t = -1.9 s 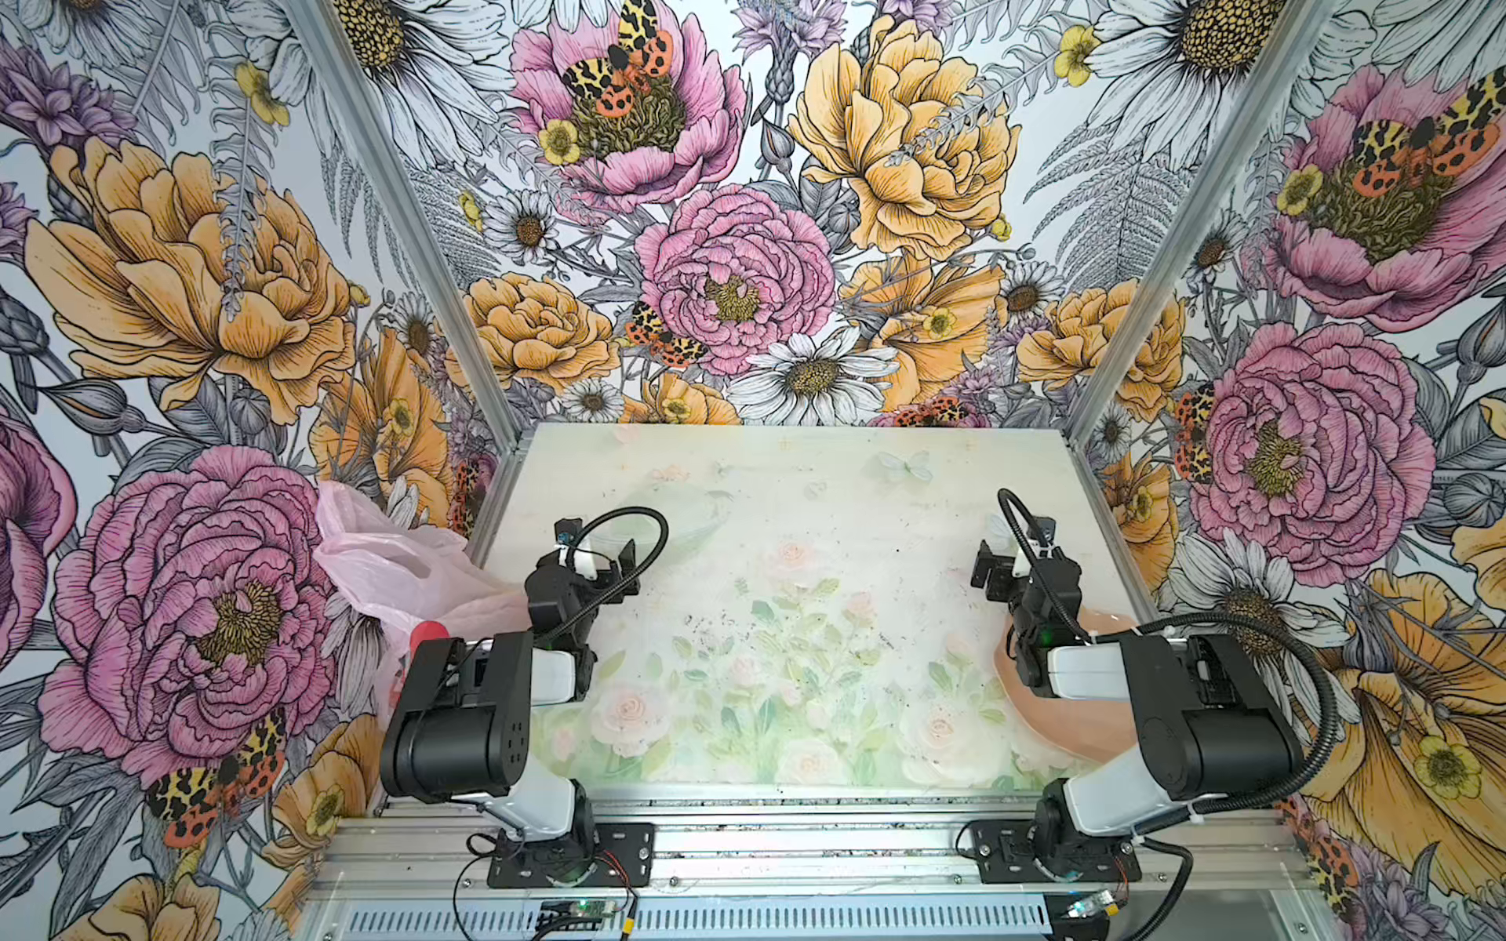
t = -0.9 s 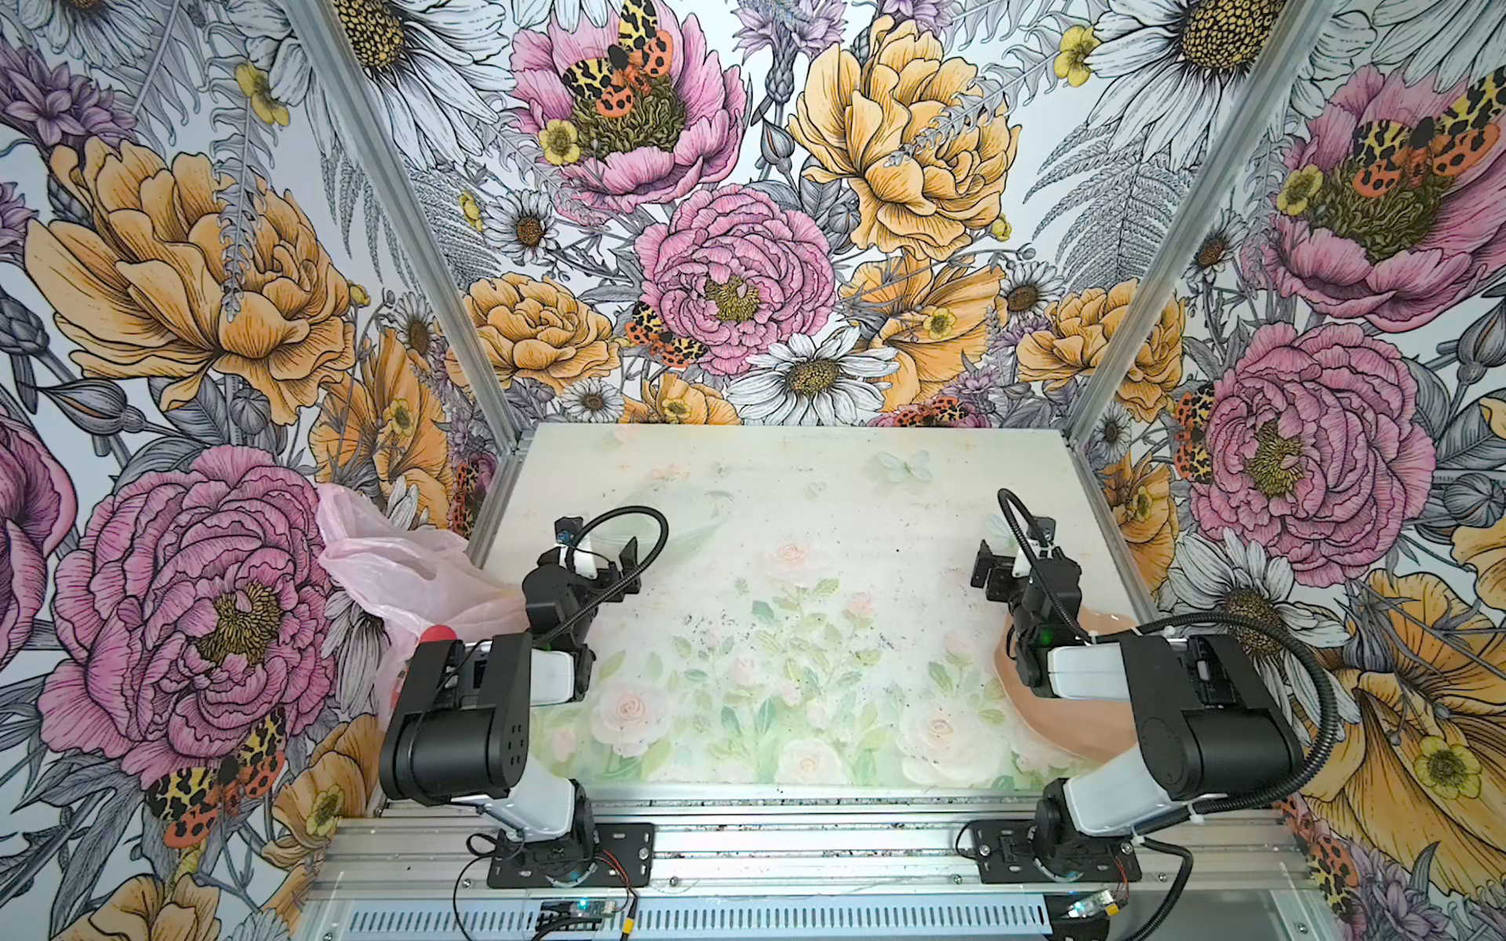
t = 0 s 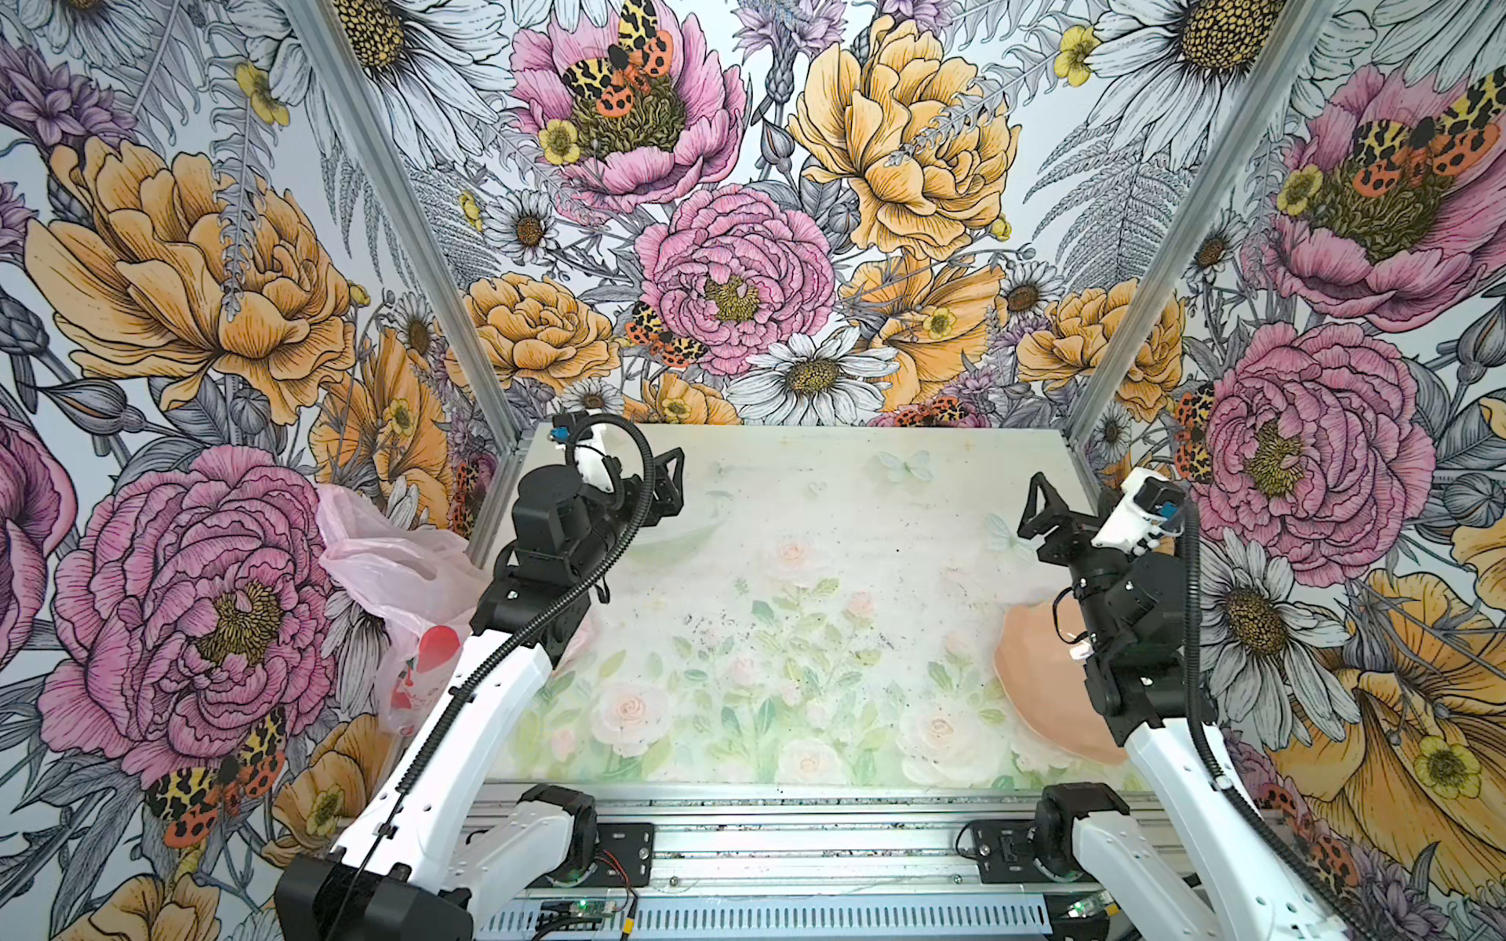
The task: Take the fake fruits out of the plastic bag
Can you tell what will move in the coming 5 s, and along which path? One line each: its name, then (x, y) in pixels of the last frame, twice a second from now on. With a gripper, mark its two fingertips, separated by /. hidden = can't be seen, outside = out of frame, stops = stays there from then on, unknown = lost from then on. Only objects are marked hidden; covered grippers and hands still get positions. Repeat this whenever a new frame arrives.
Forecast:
pink plastic bag: (452, 616) (452, 616) (453, 616) (460, 615) (477, 598) (546, 560) (721, 536) (755, 532) (755, 532) (757, 533) (756, 545)
robot's left gripper: (622, 461)/(680, 454) (549, 493)/(608, 465) (409, 589)/(471, 522) (357, 626)/(396, 551) (474, 521)/(479, 515) (679, 444)/(679, 444) (868, 433)/(869, 433) (842, 423)/(900, 426) (691, 393)/(754, 381) (704, 444)/(734, 438) (736, 473)/(743, 472)
robot's right gripper: (1037, 476)/(1101, 493) (1005, 482)/(1053, 499) (971, 487)/(1013, 503) (947, 494)/(988, 508) (953, 502)/(994, 519) (962, 513)/(1000, 538) (963, 516)/(1001, 542) (963, 513)/(1002, 539) (934, 503)/(976, 523) (886, 480)/(935, 489) (794, 449)/(850, 451)

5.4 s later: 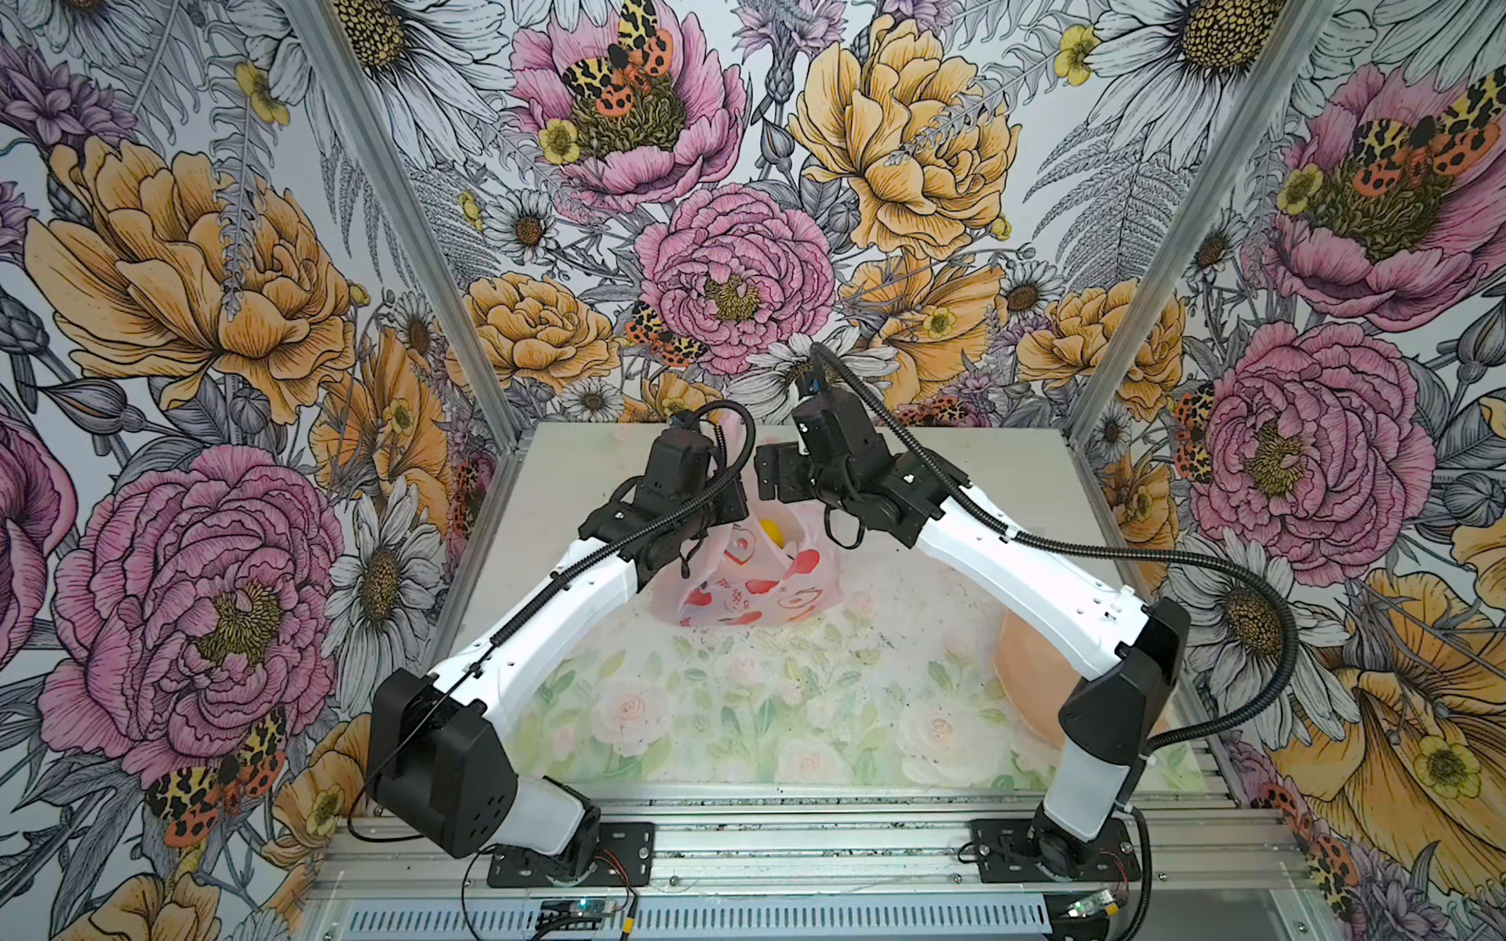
pink plastic bag: (753, 558) (753, 555) (786, 497) (807, 502) (823, 514) (819, 508) (810, 512) (805, 518) (812, 528) (823, 534) (824, 536)
yellow fake banana: (772, 532) (769, 532) hidden hidden (819, 499) (820, 501) (819, 505) (817, 507) hidden hidden (795, 520)
dark fake grapes: hidden hidden hidden hidden (807, 517) (809, 515) (813, 522) (814, 526) (807, 524) (793, 526) (781, 534)
robot's left gripper: (737, 486)/(738, 486) (733, 489)/(734, 489) (712, 401)/(712, 401) (718, 442)/(718, 442) (738, 539)/(738, 539) (680, 522)/(729, 506) (780, 481)/(829, 480) (740, 513)/(793, 517) (723, 517)/(766, 515) (748, 527)/(749, 527) (739, 535)/(739, 535)
robot's right gripper: (760, 460)/(820, 453) (792, 475)/(824, 468) (884, 402)/(886, 403) (906, 451)/(907, 451) (920, 538)/(921, 539) (915, 527)/(916, 528) (904, 532)/(906, 533) (896, 545)/(897, 545) (892, 556)/(893, 556) (917, 556)/(918, 557) (920, 545)/(921, 546)

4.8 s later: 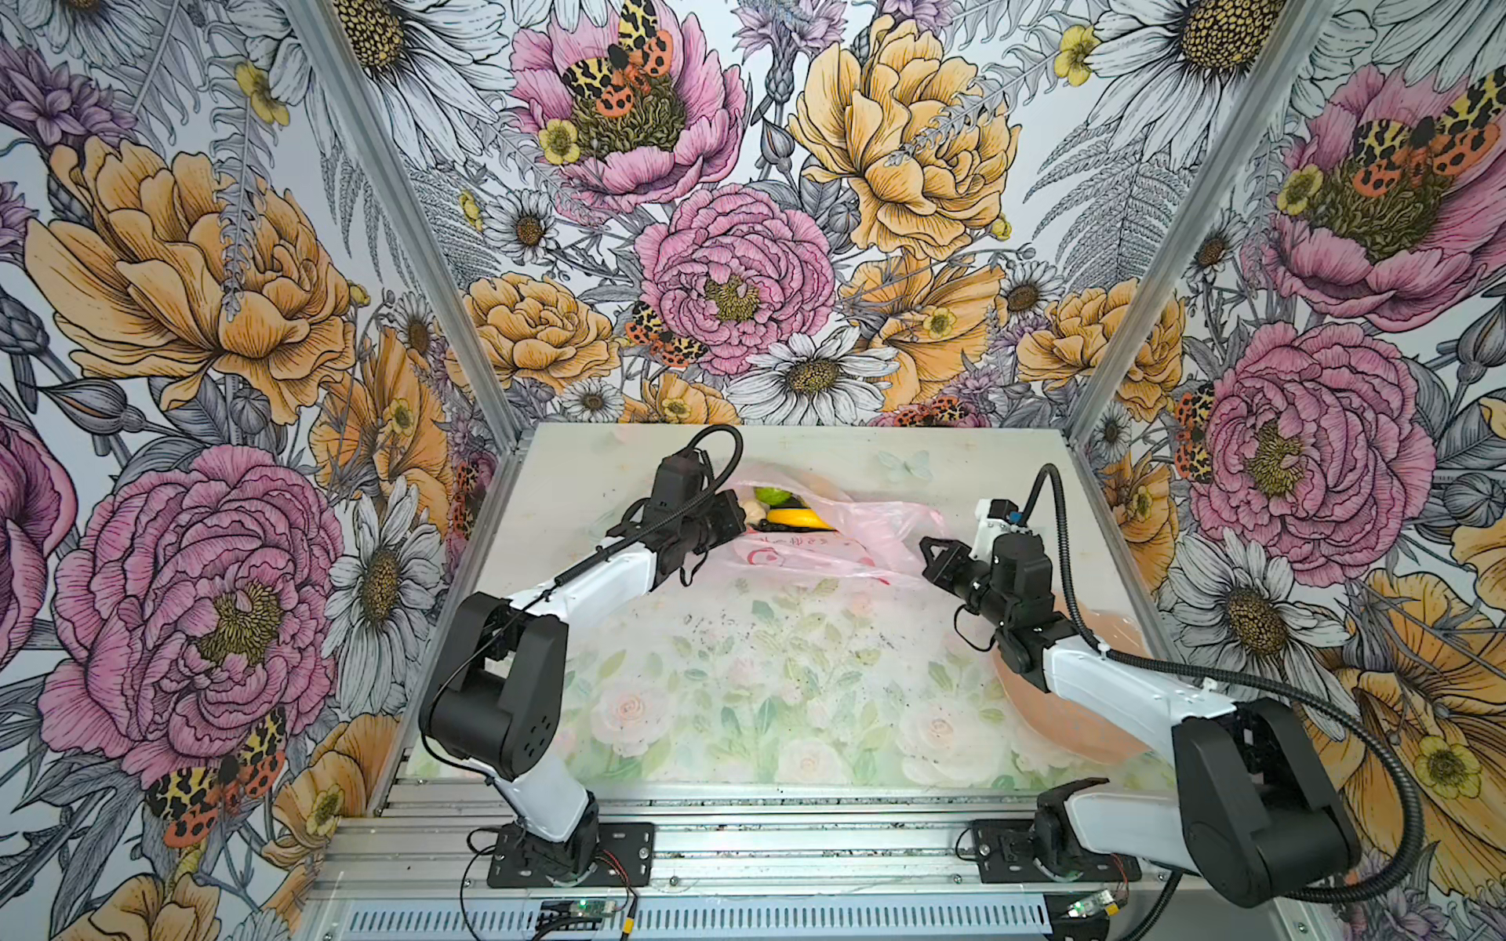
yellow fake banana: (795, 518) (798, 521) (798, 523) (795, 525) (799, 535) (811, 545) (817, 565) (813, 567) (817, 569) (817, 569) hidden
round green fake fruit: (772, 499) (769, 508) (771, 509) (774, 511) (776, 518) (784, 527) (804, 535) stops
yellow fake lemon: hidden hidden hidden hidden hidden (824, 525) (844, 547) stops
dark fake grapes: (786, 529) (784, 538) (785, 542) (784, 543) (780, 551) (777, 560) (796, 590) (808, 600) (814, 607) (813, 606) (804, 596)
pale fake peach: (748, 510) (746, 520) (749, 524) (751, 527) (751, 533) (753, 539) (762, 553) hidden hidden hidden (755, 542)
robot's left gripper: (744, 513)/(744, 513) (748, 534)/(748, 534) (749, 543)/(749, 543) (750, 543)/(750, 543) (745, 549)/(745, 549) (740, 560)/(741, 560) (729, 550)/(730, 550) (774, 550)/(775, 550) (778, 559)/(778, 559) (778, 558)/(778, 558) (726, 543)/(726, 543)
robot's right gripper: (924, 542)/(925, 542) (915, 531)/(933, 545) (921, 529)/(968, 544) (832, 543)/(887, 527) (836, 545)/(879, 525) (876, 509)/(879, 509) (917, 511)/(918, 511) (893, 478)/(917, 492) (884, 498)/(936, 508) (867, 539)/(914, 546) (902, 536)/(903, 537)

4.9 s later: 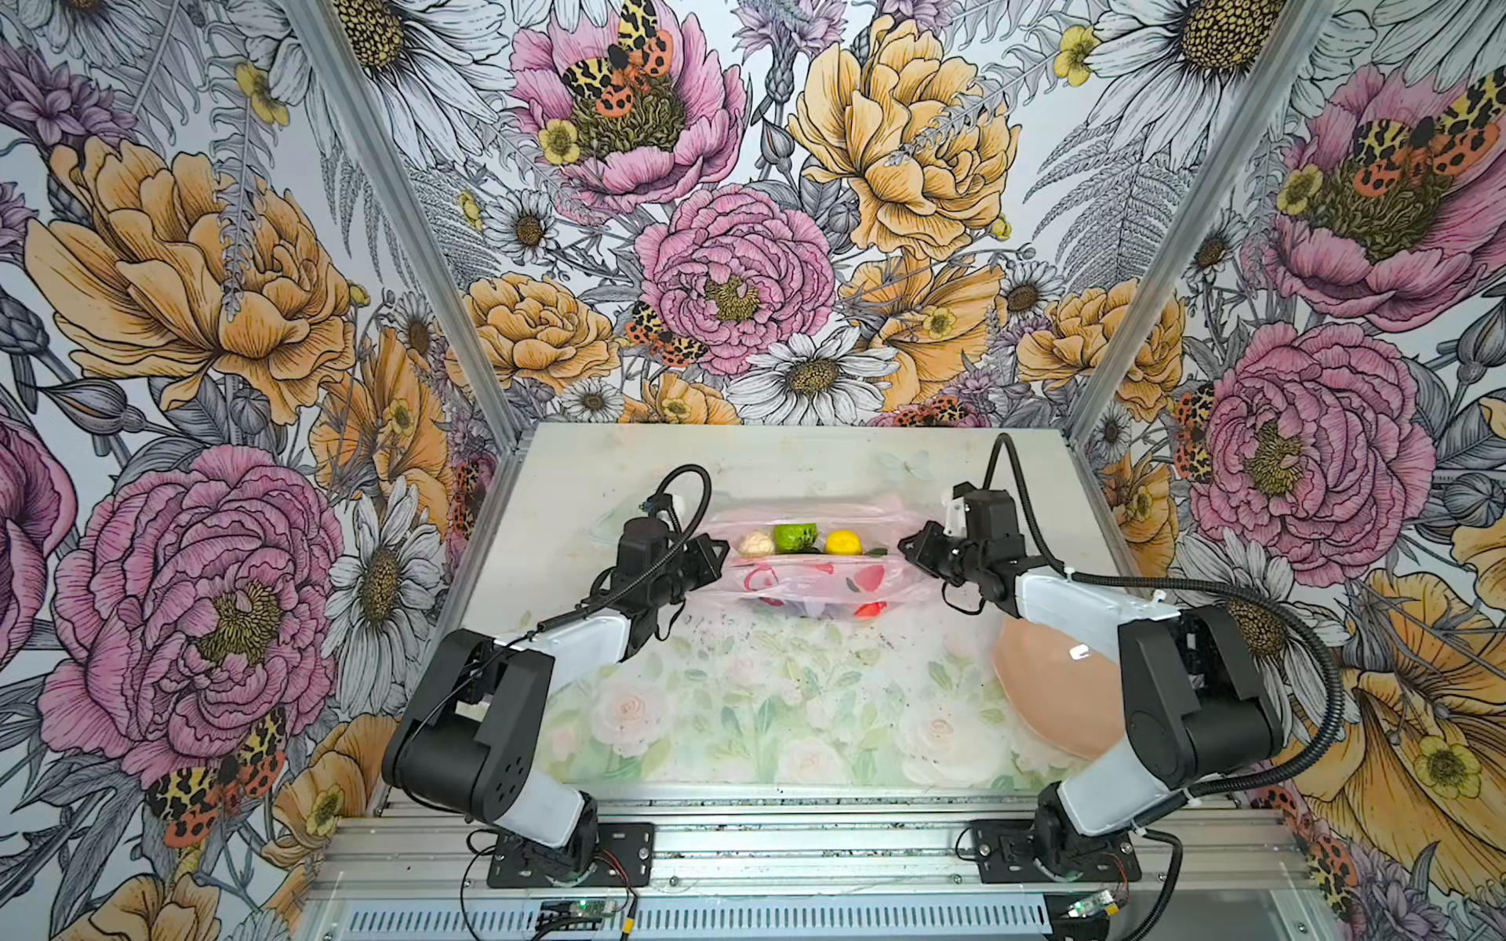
fake orange: (868, 605) (859, 581) hidden hidden hidden hidden hidden hidden (864, 583) (862, 578) (865, 569)
robot's left gripper: (729, 546)/(729, 546) (729, 533)/(731, 531) (730, 535)/(773, 527) (750, 541)/(792, 530) (766, 544)/(813, 536) (783, 543)/(832, 537) (721, 533)/(775, 519) (718, 552)/(763, 536) (739, 571)/(743, 569) (718, 565)/(719, 565) (763, 567)/(764, 567)
robot's right gripper: (899, 546)/(900, 546) (902, 509)/(903, 510) (891, 527)/(891, 528) (893, 535)/(893, 536) (893, 536)/(894, 536) (894, 537)/(895, 537) (895, 537)/(896, 537) (893, 537)/(894, 537) (909, 528)/(910, 529) (897, 514)/(898, 515) (891, 503)/(916, 528)

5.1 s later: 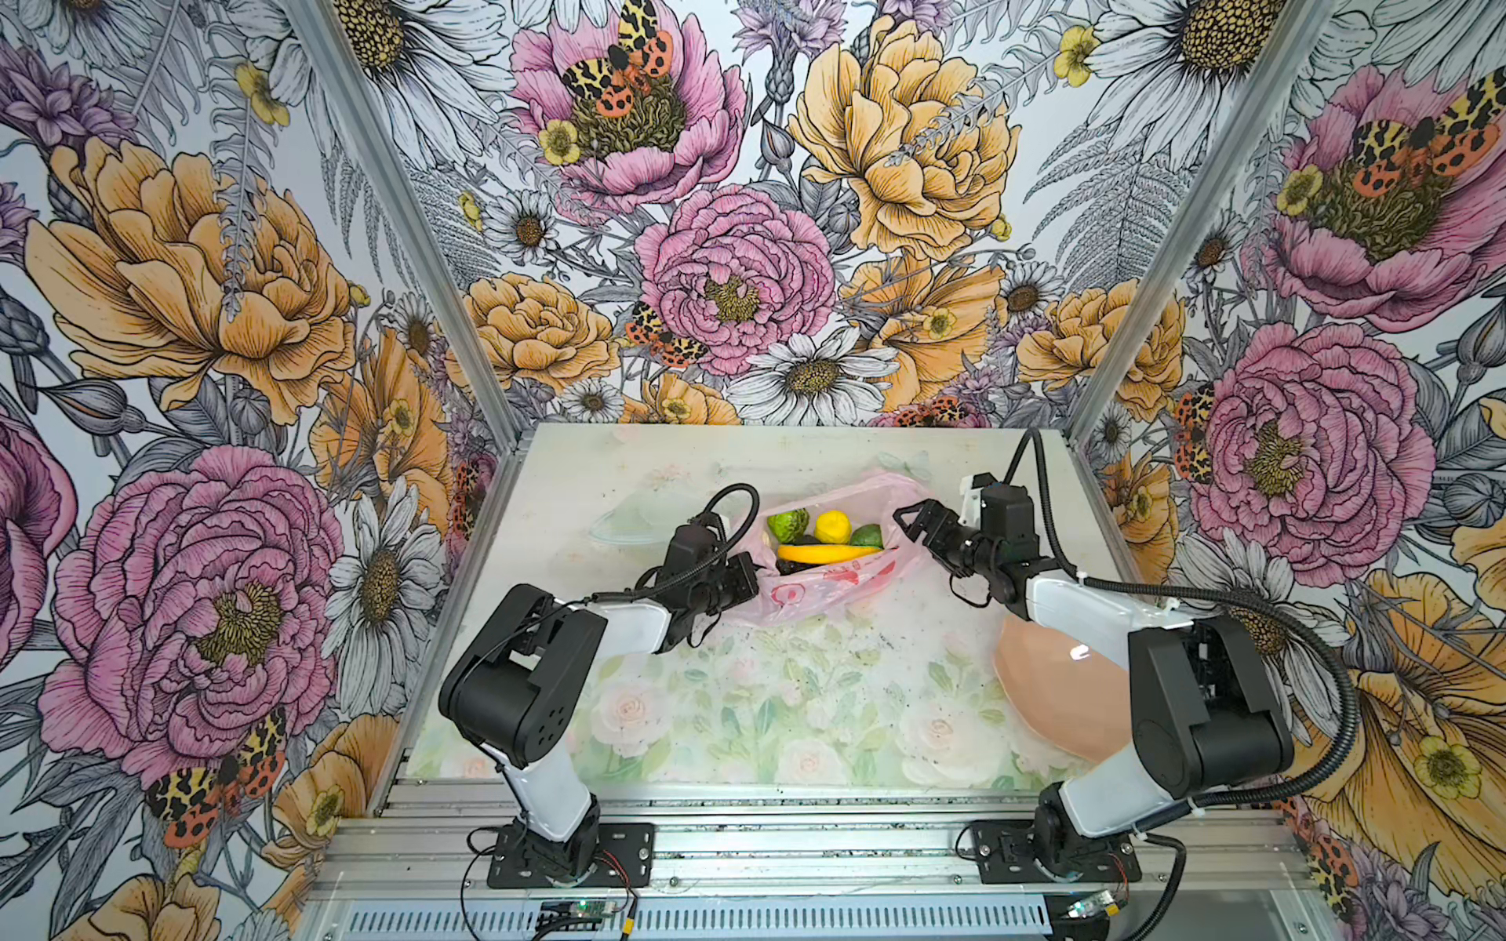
dark green fake avocado: (866, 536) (866, 534) (869, 537) (865, 538) (865, 539) (857, 524) (847, 509) (845, 506) (845, 510) (841, 521) (842, 522)
robot's left gripper: (767, 573)/(768, 573) (774, 583)/(774, 583) (751, 576)/(760, 570) (738, 573)/(771, 551) (752, 578)/(764, 571) (746, 604)/(747, 604) (772, 590)/(773, 590) (763, 603)/(785, 595) (742, 581)/(775, 566) (734, 575)/(773, 552) (740, 601)/(790, 578)
robot's right gripper: (895, 513)/(925, 539) (882, 543)/(886, 546) (894, 559)/(894, 559) (878, 566)/(879, 566) (879, 563)/(879, 564) (879, 544)/(879, 544) (859, 497)/(873, 510) (847, 535)/(869, 553) (851, 564)/(855, 566) (826, 570)/(827, 570) (831, 556)/(832, 556)

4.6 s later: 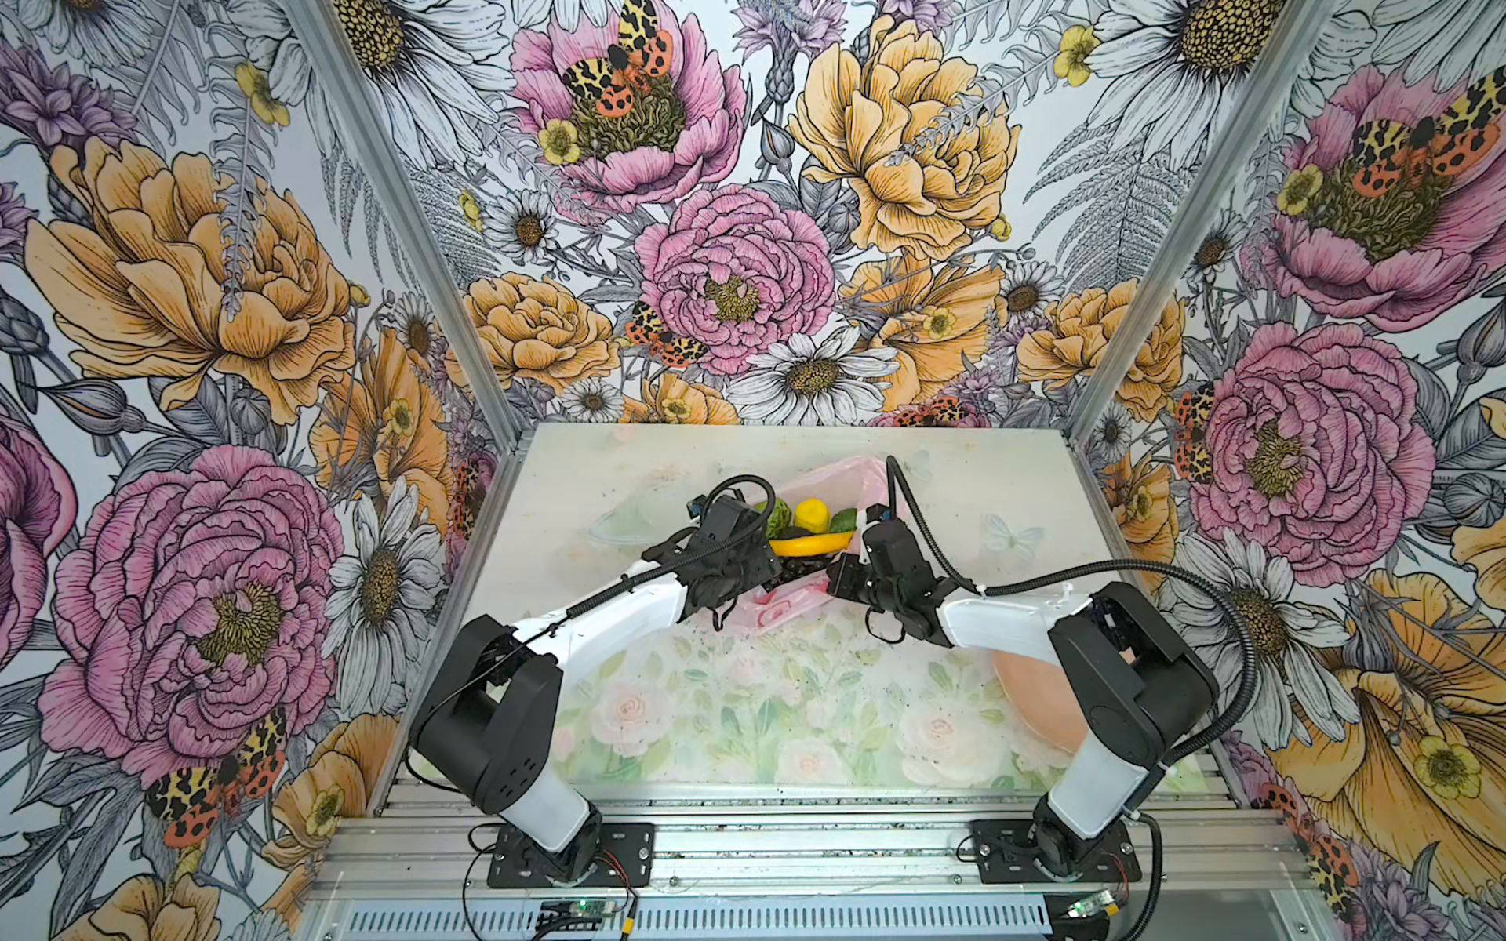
pink plastic bag: (805, 541) (804, 541) (803, 541) (791, 547) (791, 551) (784, 546) (775, 532) (784, 534) (792, 539) stops
yellow fake banana: (809, 543) (812, 545) (814, 546) (810, 546) (812, 546) (809, 539) (790, 525) (774, 526) stops
round green fake fruit: (774, 518) (773, 518) (772, 518) (771, 520) (775, 527) (766, 529) (736, 526) hidden hidden hidden hidden
yellow fake lemon: (809, 515) (809, 515) (809, 515) (809, 515) (809, 516) (800, 514) (771, 506) hidden hidden hidden hidden
dark green fake avocado: (842, 522) (842, 522) (842, 522) (842, 522) (842, 522) (832, 515) (800, 498) (785, 496) stops
fake orange: hidden hidden hidden (850, 555) (852, 556) (846, 549) (828, 526) stops
pale fake peach: hidden hidden hidden (748, 545) (748, 545) (740, 549) (718, 550) (717, 553) (726, 561) stops
robot's left gripper: (732, 579)/(772, 557) (741, 598)/(791, 576) (775, 546)/(796, 536) (700, 531)/(727, 515) (704, 557)/(745, 542) (717, 557)/(723, 555) (674, 556)/(675, 556) (719, 577)/(719, 576) (724, 583)/(725, 583) (735, 585)/(735, 585) (724, 592)/(750, 578)
robot's right gripper: (829, 569)/(831, 569) (829, 554)/(830, 554) (830, 567)/(831, 568) (836, 578)/(837, 578) (837, 580)/(838, 580) (856, 570)/(858, 570) (831, 502)/(832, 503) (845, 541)/(862, 553) (833, 549)/(874, 564) (787, 560)/(829, 557) (790, 616)/(827, 606)

